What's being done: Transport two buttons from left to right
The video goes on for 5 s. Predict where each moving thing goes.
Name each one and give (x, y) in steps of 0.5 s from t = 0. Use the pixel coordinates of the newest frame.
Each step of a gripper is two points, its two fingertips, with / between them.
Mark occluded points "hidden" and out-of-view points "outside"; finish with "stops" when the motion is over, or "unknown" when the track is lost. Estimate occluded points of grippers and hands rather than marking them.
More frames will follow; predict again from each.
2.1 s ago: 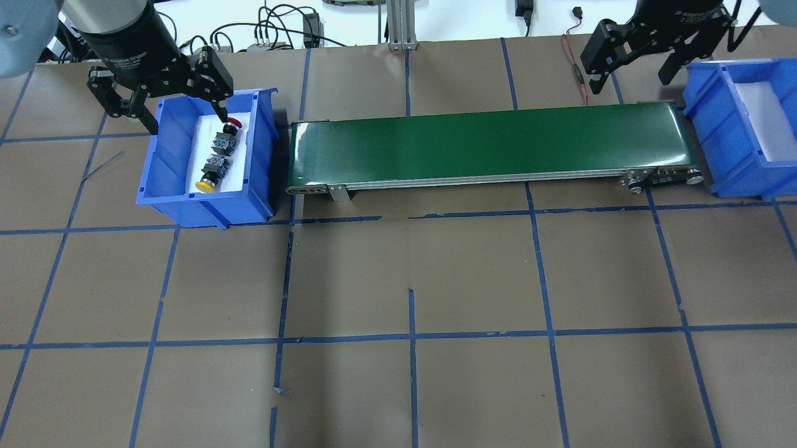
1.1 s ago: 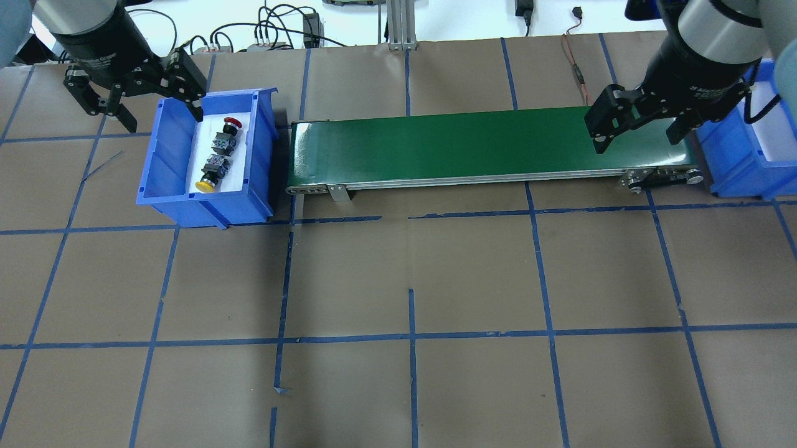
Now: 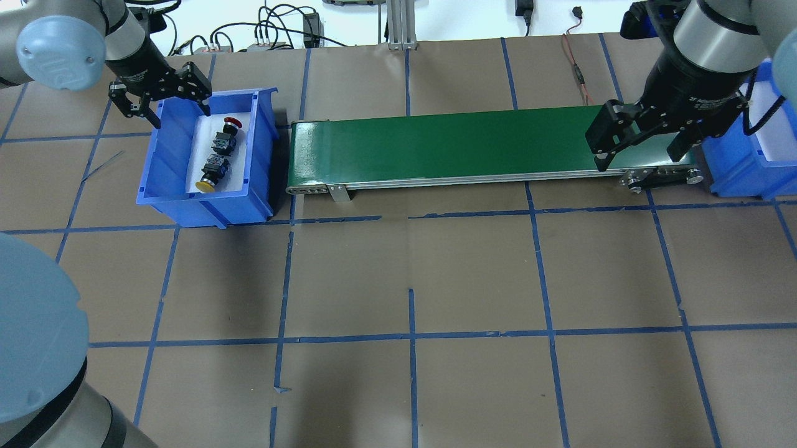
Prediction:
red push button: (227, 136) (227, 136) (227, 136) (227, 136) (227, 136) (227, 136) (227, 136) (226, 134) (217, 117) (209, 98) (261, 89)
robot's left gripper: (159, 124)/(204, 112) (172, 116)/(216, 109) (180, 121)/(222, 118) (195, 134)/(230, 132) (201, 143)/(236, 141) (206, 146)/(239, 144) (209, 147)/(241, 145) (215, 146)/(238, 144) (207, 131)/(225, 129) (187, 110)/(208, 107) (249, 106)/(271, 103)

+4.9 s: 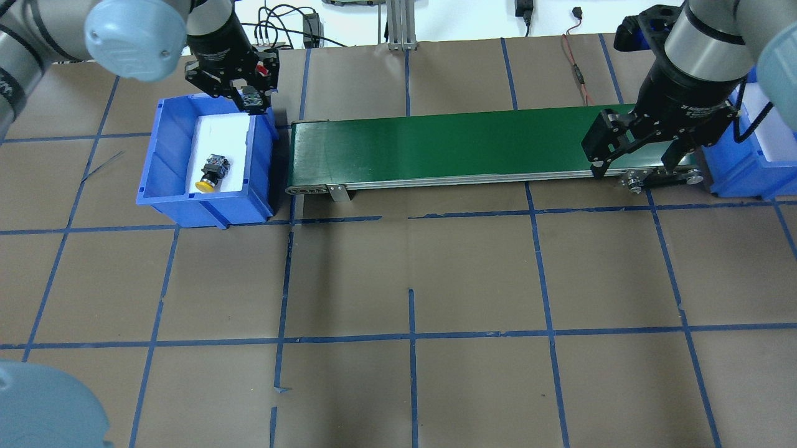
red push button: (255, 87) (306, 105) (336, 126) (351, 139) (357, 138) (363, 138) (370, 138) (377, 138) (384, 138) (391, 137) (398, 137)
robot's left gripper: (241, 106)/(264, 102) (298, 118)/(318, 114) (328, 137)/(347, 134) (322, 144)/(358, 138) (272, 123)/(318, 115) (175, 108)/(225, 101) (148, 121)/(194, 117) (171, 144)/(212, 139) (183, 154)/(221, 150) (191, 157)/(227, 155) (196, 158)/(230, 156)

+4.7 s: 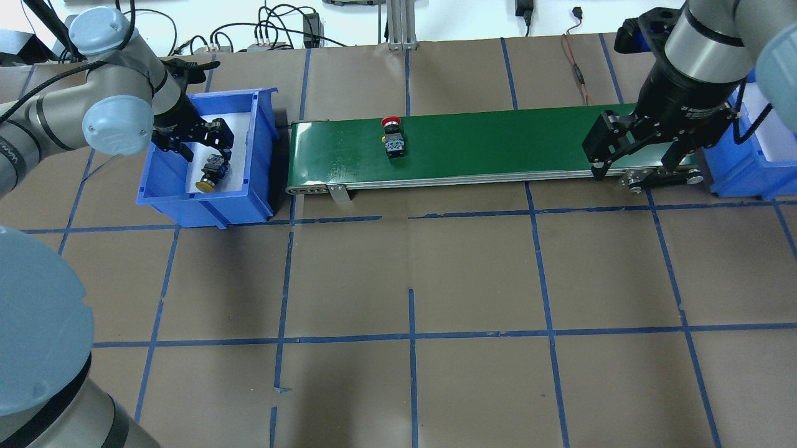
red push button: (394, 137) (400, 137) (406, 136) (412, 136) (419, 136) (426, 136) (431, 135) (436, 134) (446, 134) (452, 133) (458, 133)
yellow push button: (213, 173) (213, 173) (213, 173) (213, 173) (213, 171) (203, 158) (200, 132) (197, 107) (256, 104) (301, 116) (315, 122)
robot's left gripper: (192, 157)/(227, 156) (197, 158)/(231, 157) (200, 162)/(233, 161) (202, 165)/(233, 164) (207, 163)/(226, 162) (198, 149)/(216, 148) (175, 125)/(196, 123) (197, 88)/(220, 85) (252, 95)/(274, 90) (291, 107)/(312, 102) (305, 111)/(324, 107)
robot's right gripper: (598, 176)/(663, 168) (598, 176)/(663, 168) (598, 175)/(663, 167) (598, 175)/(663, 167) (598, 175)/(663, 168) (598, 176)/(663, 168) (597, 176)/(662, 168) (598, 175)/(663, 167) (586, 166)/(647, 158) (530, 151)/(583, 146) (478, 145)/(524, 140)

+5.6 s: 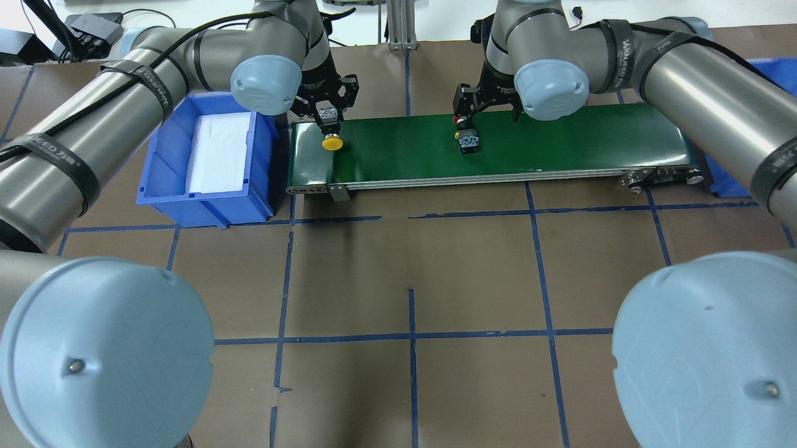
red push button: (466, 133) (473, 132) (480, 132) (515, 127) (584, 118) (694, 117) (781, 117) (790, 115) (788, 119) (771, 128) (768, 132)
yellow push button: (330, 129) (338, 135) (345, 141) (350, 140) (357, 139) (364, 139) (371, 139) (376, 139) (383, 138) (391, 138) (398, 138)
robot's left gripper: (320, 120)/(339, 117) (316, 128)/(345, 122) (295, 114)/(339, 104) (254, 100)/(303, 90) (202, 94)/(260, 85) (151, 100)/(217, 90) (130, 121)/(197, 108) (140, 127)/(206, 116) (145, 122)/(209, 119) (167, 119)/(229, 112) (159, 119)/(222, 114)
robot's right gripper: (470, 125)/(513, 121) (465, 133)/(505, 129) (467, 136)/(499, 132) (485, 134)/(503, 131) (570, 121)/(589, 116) (689, 116)/(707, 110) (782, 121)/outside outside (780, 125)/outside (764, 133)/(780, 127) (762, 133)/(778, 128)

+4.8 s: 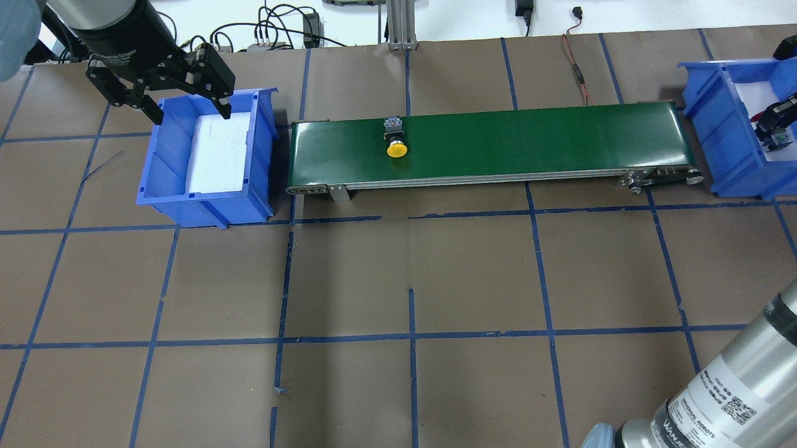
yellow push button: (395, 138) (401, 137) (408, 137) (415, 137) (422, 136) (429, 136) (436, 136) (443, 136) (450, 135) (457, 134) (464, 134)
robot's left gripper: (165, 120)/(227, 114) (154, 122)/(218, 117) (143, 129)/(209, 125) (137, 126)/(203, 122) stops
robot's right gripper: (763, 133)/(779, 128) (761, 135)/(781, 127) (762, 129)/(794, 117) (776, 98)/outside (709, 69)/(741, 53) (613, 70)/(647, 59) (526, 94)/(559, 87) (476, 110)/(510, 105) (456, 116)/(489, 112) (449, 126)/(481, 123) (450, 127)/(481, 124)

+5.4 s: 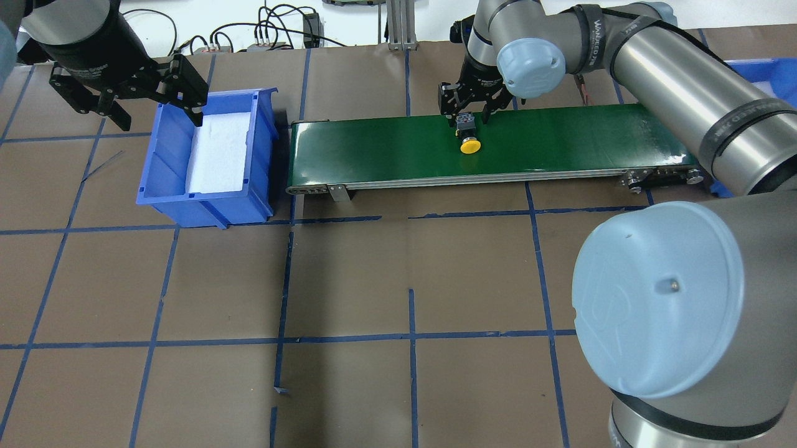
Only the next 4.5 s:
yellow push button: (468, 134) (475, 133) (544, 122) (619, 110) (704, 96) (770, 83) (774, 73) (774, 72) (771, 85) (774, 95)
robot's right gripper: (454, 124)/(485, 121) (459, 123)/(485, 120) (490, 116)/(507, 112) (593, 98)/(610, 91) (700, 91)/(717, 82) (750, 67)/(768, 57) (753, 58)/(769, 48) (741, 64)/(757, 55) (748, 77)/(763, 68) (752, 85)/(767, 76)

